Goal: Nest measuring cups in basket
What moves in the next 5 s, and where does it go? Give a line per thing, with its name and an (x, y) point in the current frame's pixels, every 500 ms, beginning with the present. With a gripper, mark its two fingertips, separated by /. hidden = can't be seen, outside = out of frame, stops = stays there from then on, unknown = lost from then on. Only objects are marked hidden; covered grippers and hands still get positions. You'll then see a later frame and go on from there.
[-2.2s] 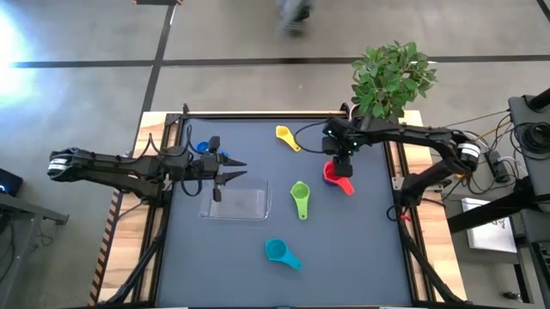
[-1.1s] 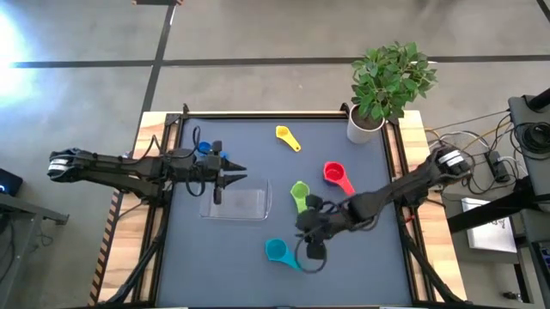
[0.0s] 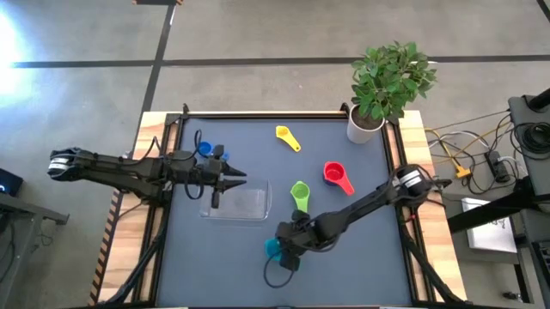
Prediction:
teal measuring cup: (282, 253) (292, 242) (318, 211) (339, 184) (340, 176) stops
green measuring cup: (301, 198) (301, 198) (301, 198) (301, 198) (301, 198) (301, 198) (301, 198) (301, 198) (312, 193) (326, 187) (340, 180)
robot's left gripper: (247, 176)/(247, 181) (247, 176)/(247, 181) (247, 176)/(247, 181) (250, 177)/(249, 182) (251, 177)/(251, 182) (252, 170)/(252, 176) (252, 163)/(252, 168) stops
robot's right gripper: (282, 247)/(285, 238) (286, 236)/(286, 236) (323, 197)/(323, 197) (343, 172)/(343, 172) (344, 165)/(344, 165) (337, 168)/(341, 164) (310, 174)/(315, 167) (299, 189)/(302, 183) (302, 187)/(302, 186) (327, 174)/(327, 174) (341, 164)/(341, 164)

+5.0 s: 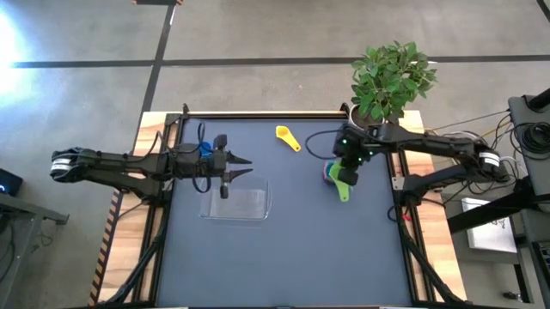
blue measuring cup: (211, 151) (211, 151) (211, 151) (211, 151) (211, 151) (211, 151) (211, 151) (211, 151) (211, 152) (217, 147) (222, 143)
robot's left gripper: (253, 163)/(253, 169) (251, 160)/(251, 165) (249, 151)/(249, 156) (216, 129)/(219, 131) (213, 133)/(215, 135) (208, 130)/(210, 133) (199, 136)/(200, 140) (202, 140)/(203, 143) (205, 139)/(206, 141) (209, 143)/(209, 144) (205, 142)/(207, 148)
robot's right gripper: (341, 164)/(341, 164) (337, 162)/(337, 162) (336, 163)/(336, 160) (333, 166)/(334, 161) (330, 176)/(331, 171) (329, 177)/(330, 172) stops

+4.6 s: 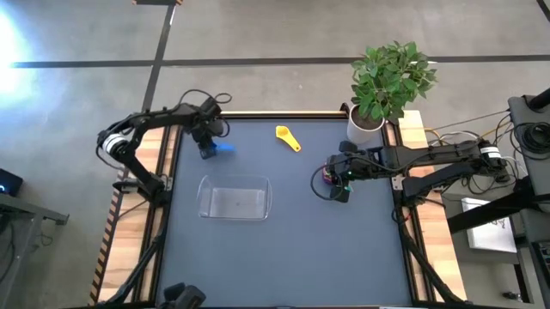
blue measuring cup: (218, 146) (223, 143) (229, 139) (237, 137) (255, 142) (273, 147) (278, 148) (278, 148) (279, 149) (280, 152) (289, 157)
robot's left gripper: (208, 143)/(209, 146) (205, 143)/(208, 149) (211, 140)/(211, 140) (230, 130)/(230, 130) (255, 136)/(255, 136) (266, 136)/(266, 136) (269, 137)/(269, 137) (269, 138)/(269, 138) (269, 140)/(269, 140) (268, 140)/(269, 140) (266, 136)/(266, 137)
robot's right gripper: (326, 175)/(327, 171) (326, 175)/(327, 171) (326, 175)/(327, 170) (317, 169)/(318, 164) (309, 165)/(310, 160) (306, 163)/(308, 158) (291, 166)/(297, 152) (279, 158)/(285, 143) (279, 156)/(281, 146) (283, 151)/(284, 149) (295, 148)/(295, 148)

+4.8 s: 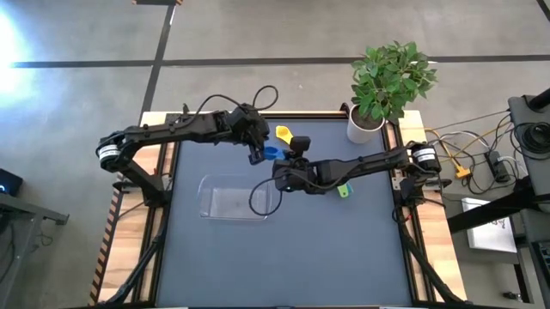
blue measuring cup: (280, 154) (303, 161) (326, 168) (341, 173) stops
robot's left gripper: (269, 139)/(269, 139) (262, 137)/(262, 138) (257, 144)/(257, 145) (260, 146)/(260, 147) (262, 148)/(263, 150) (264, 157)/(264, 157) (254, 160)/(254, 160) stops
robot's right gripper: (285, 150)/(285, 150) (320, 151)/(320, 151) (342, 167)/(342, 167) (349, 170)/(349, 170) (345, 178)/(348, 171) (317, 177)/(321, 168) (299, 148)/(303, 140) (286, 144)/(291, 135) (289, 141)/(295, 132) stops

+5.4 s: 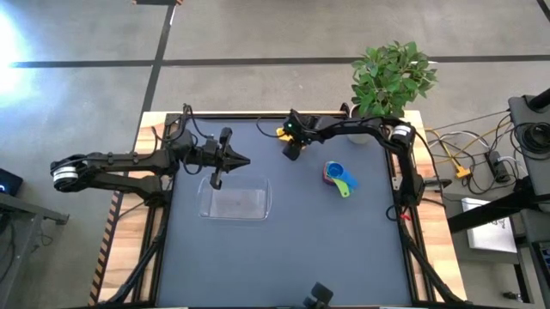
yellow measuring cup: (290, 138) (297, 147) (326, 163) (342, 168) (340, 173) stops
robot's right gripper: (292, 142)/(296, 137) (301, 152)/(304, 146) (333, 171)/(338, 164) (344, 176)/(349, 171) (342, 182)/(349, 174) (342, 183)/(351, 173) (338, 186)/(349, 172) (338, 189)/(349, 176) (331, 188)/(344, 176) (331, 183)/(344, 173) (329, 184)/(343, 174)

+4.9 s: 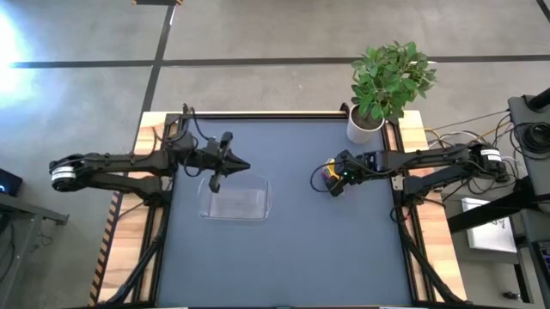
teal measuring cup: (336, 176) (334, 175) (333, 174) (331, 173) (330, 173) (330, 173) (329, 172) (328, 171) stops
green measuring cup: (337, 176) (335, 175) (333, 173) (332, 172) (331, 173) (331, 173) (330, 172) (328, 171) stops
blue measuring cup: (338, 173) hidden hidden hidden (333, 173) (333, 172) (331, 171) (330, 171) stops
red measuring cup: (335, 177) (333, 176) (332, 175) (330, 173) (329, 174) (329, 174) (328, 173) stops
purple measuring cup: (333, 179) (331, 178) (329, 177) (327, 176) stops
robot's right gripper: (329, 184)/(343, 173) (332, 186)/(347, 177) (331, 186)/(346, 176) (331, 185)/(343, 170) (330, 181)/(339, 163) (324, 178)/(329, 166) (326, 169)/(326, 169) (319, 171)/(319, 171) (324, 167)/(325, 165) (334, 178)/(334, 163) (334, 172)/(335, 156)

